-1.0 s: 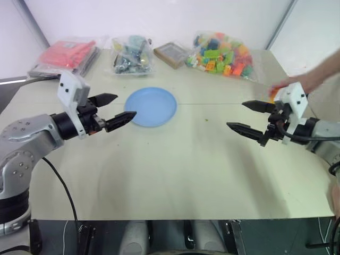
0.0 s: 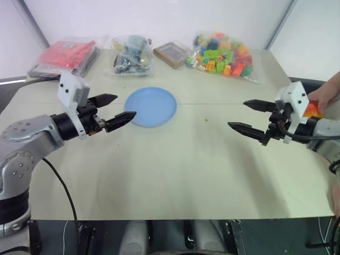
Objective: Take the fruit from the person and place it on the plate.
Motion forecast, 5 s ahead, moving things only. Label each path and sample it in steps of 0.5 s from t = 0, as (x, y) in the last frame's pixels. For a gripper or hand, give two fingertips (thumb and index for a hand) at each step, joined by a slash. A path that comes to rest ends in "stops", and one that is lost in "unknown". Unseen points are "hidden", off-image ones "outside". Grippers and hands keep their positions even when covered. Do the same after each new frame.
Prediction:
orange-yellow fruit: (312, 110) (278, 92) (192, 41) (193, 43) (196, 46) (197, 47) (197, 46) (187, 54) (166, 79) (148, 99) (147, 106)
left gripper: (118, 96)/(137, 113) (118, 96)/(137, 112) (120, 96)/(139, 113) (121, 87)/(141, 106) (121, 80)/(142, 100) (122, 77)/(144, 98) (123, 77)/(144, 98) (117, 85)/(139, 103) (104, 101)/(127, 116) (93, 116)/(116, 127) (100, 112)/(122, 125)
right gripper: (243, 103)/(227, 123) (243, 103)/(227, 123) (243, 100)/(227, 119) (225, 79)/(213, 84) (205, 65)/(200, 56) (194, 56)/(191, 40) (190, 51)/(187, 34) (182, 58)/(178, 46) (163, 77)/(157, 78) (147, 94)/(139, 105) (173, 89)/(160, 103)
person's hand: (321, 112)/(305, 103) (289, 94)/(269, 90) (207, 42)/(177, 37) (209, 43)/(177, 39) (213, 45)/(180, 43) (215, 45)/(181, 44) (215, 42)/(180, 42) (229, 56)/(195, 52) (267, 93)/(235, 79) (295, 125)/(268, 102) outside

